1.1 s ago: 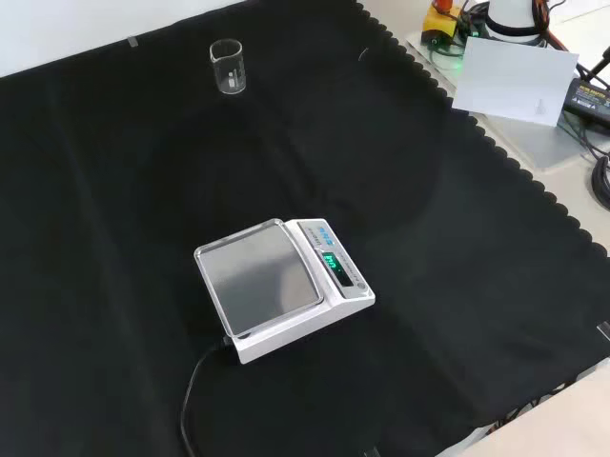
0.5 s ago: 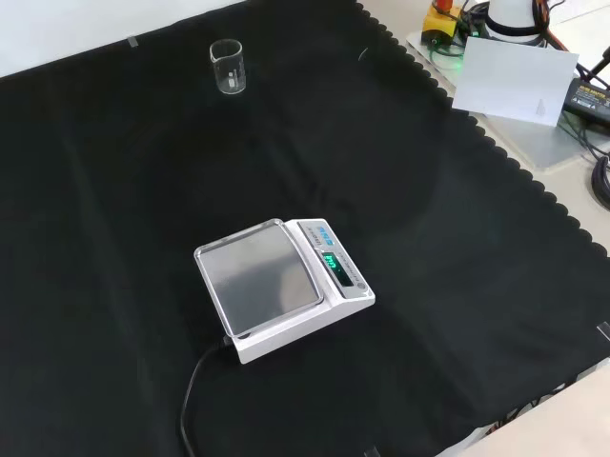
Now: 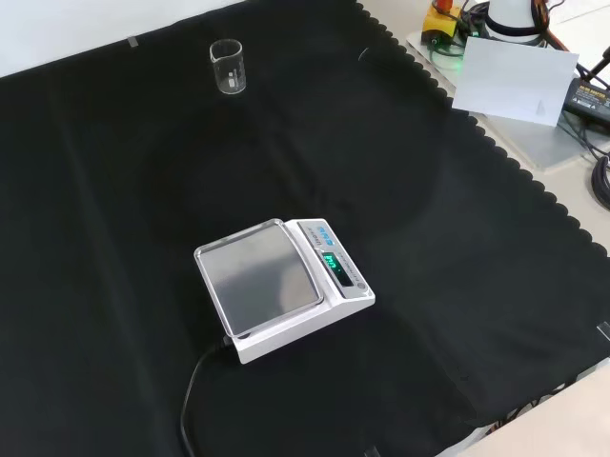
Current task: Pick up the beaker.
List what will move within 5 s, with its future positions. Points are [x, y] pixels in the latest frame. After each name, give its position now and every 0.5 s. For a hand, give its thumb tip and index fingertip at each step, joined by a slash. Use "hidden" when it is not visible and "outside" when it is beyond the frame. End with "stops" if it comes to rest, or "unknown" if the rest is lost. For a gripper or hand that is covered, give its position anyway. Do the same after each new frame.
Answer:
white robot hand: outside outside outside outside [272, 27]/[203, 1] [260, 35]/[194, 12] [242, 48]/[180, 30] [244, 65]/[183, 51] [252, 75]/[191, 63] [249, 76]/[195, 70] [247, 76]/[212, 71]

